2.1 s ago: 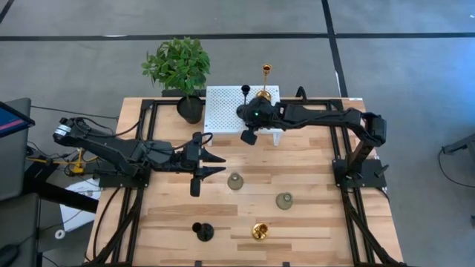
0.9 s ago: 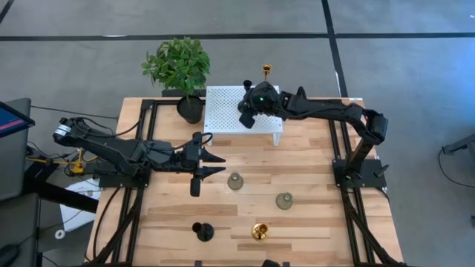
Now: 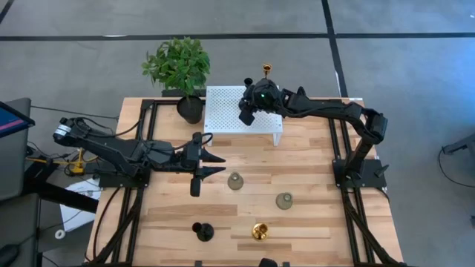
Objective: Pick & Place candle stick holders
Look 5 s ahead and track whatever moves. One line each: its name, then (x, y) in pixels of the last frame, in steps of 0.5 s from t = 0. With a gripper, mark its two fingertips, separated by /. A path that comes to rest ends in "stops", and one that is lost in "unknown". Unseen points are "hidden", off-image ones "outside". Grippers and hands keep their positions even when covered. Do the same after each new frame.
right gripper: (247, 104)/(249, 102) (247, 109)/(249, 108) (247, 105)/(249, 103) (248, 105)/(249, 103) (247, 113)/(249, 111) (267, 121)/(268, 119) (269, 125)/(270, 124) (257, 116)/(258, 115) (252, 109)/(254, 108) (253, 106)/(255, 104) (254, 105)/(255, 103)

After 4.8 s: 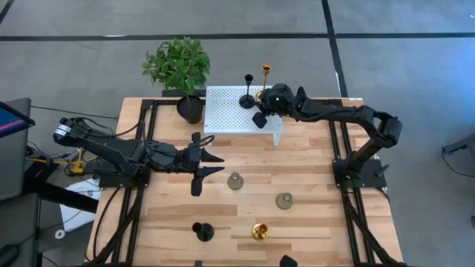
left gripper: (225, 160)/(225, 168) (225, 160)/(225, 168) (225, 160)/(225, 168) (225, 160)/(225, 168) (225, 160)/(225, 168) (225, 160)/(225, 168) (225, 160)/(225, 168) (222, 163)/(222, 170) (213, 169)/(214, 172) (209, 178)/(209, 180) (215, 179)/(216, 182)
right gripper: (254, 105)/(255, 103) (254, 105)/(255, 103) (251, 107)/(252, 105) (244, 107)/(246, 105) (250, 105)/(252, 103) (249, 104)/(250, 102) (247, 103)/(249, 101) (256, 109)/(257, 108) (271, 118)/(271, 117) (283, 119)/(284, 117) (283, 122)/(284, 120)

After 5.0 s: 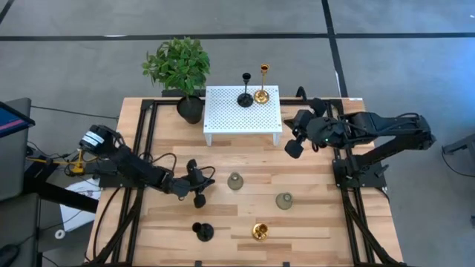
green glass candle holder: (235, 181) (235, 181) (238, 180) (238, 180) (238, 180) (239, 179) (236, 169) (229, 147) (224, 123) (222, 106) (223, 100)
left gripper: (215, 179)/(216, 182) (226, 176)/(226, 183) (236, 172)/(237, 185) (240, 171)/(242, 185) (239, 171)/(242, 181) (239, 170)/(242, 177) (235, 160)/(239, 167) (226, 139)/(231, 144) (220, 117)/(226, 120) (217, 100)/(225, 102) (218, 94)/(226, 96)

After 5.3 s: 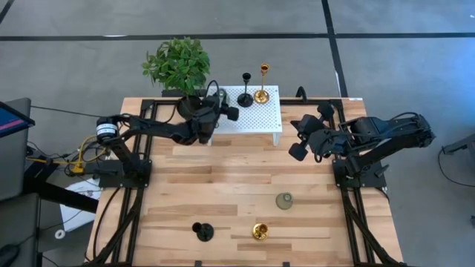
left gripper: (218, 93)/(226, 94) (217, 91)/(226, 93) (217, 92)/(227, 94) (216, 93)/(229, 95) (218, 99)/(230, 103) (220, 105)/(230, 112) (214, 123)/(220, 127) (208, 140)/(211, 142) (205, 149)/(207, 151) (205, 153)/(207, 155) (205, 157)/(206, 159)
right gripper: (290, 122)/(291, 121) (290, 122)/(291, 121) (290, 122)/(291, 121) (290, 122)/(291, 121) (290, 124)/(291, 122) (289, 125)/(290, 124) (287, 134)/(287, 133) (284, 143)/(285, 141) (287, 160)/(287, 158) (294, 183)/(294, 181) (301, 206)/(301, 204)

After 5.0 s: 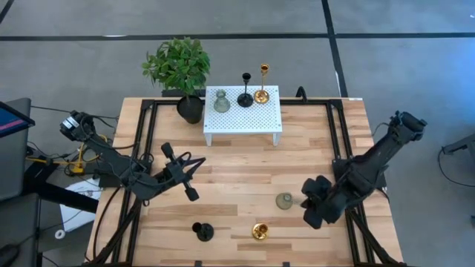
green glass candle holder: (284, 201) (283, 200) (278, 194) (272, 186) (267, 177) (262, 170) stops
left gripper: (205, 157)/(206, 159) (205, 157)/(206, 159) (205, 157)/(206, 159) (205, 157)/(206, 159) (205, 157)/(206, 159) (206, 159)/(208, 160) (213, 167)/(214, 168) (232, 164)/(232, 165) (246, 166)/(246, 171) (255, 159)/(258, 171) (262, 158)/(265, 172)
right gripper: (301, 206)/(301, 204) (292, 209)/(293, 207) (278, 200)/(278, 197) (273, 189)/(273, 187) (268, 179)/(268, 177) (264, 172)/(265, 170) (268, 176)/(268, 174) (281, 152)/(281, 151) stops

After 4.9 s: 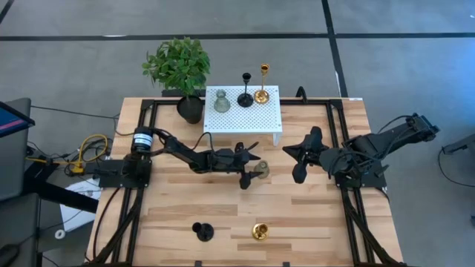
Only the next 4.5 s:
green glass candle holder: (261, 169) (261, 169) (261, 169) (261, 169) (262, 170) (257, 163) (240, 141) (229, 127) (225, 121) (222, 117)
left gripper: (261, 158)/(264, 172) (263, 159)/(266, 172) (264, 159)/(267, 173) (264, 159)/(268, 172) (265, 161)/(267, 168) (261, 157)/(263, 163) (242, 135)/(247, 141) (228, 120)/(235, 124) (223, 114)/(230, 118) (219, 110)/(226, 113)

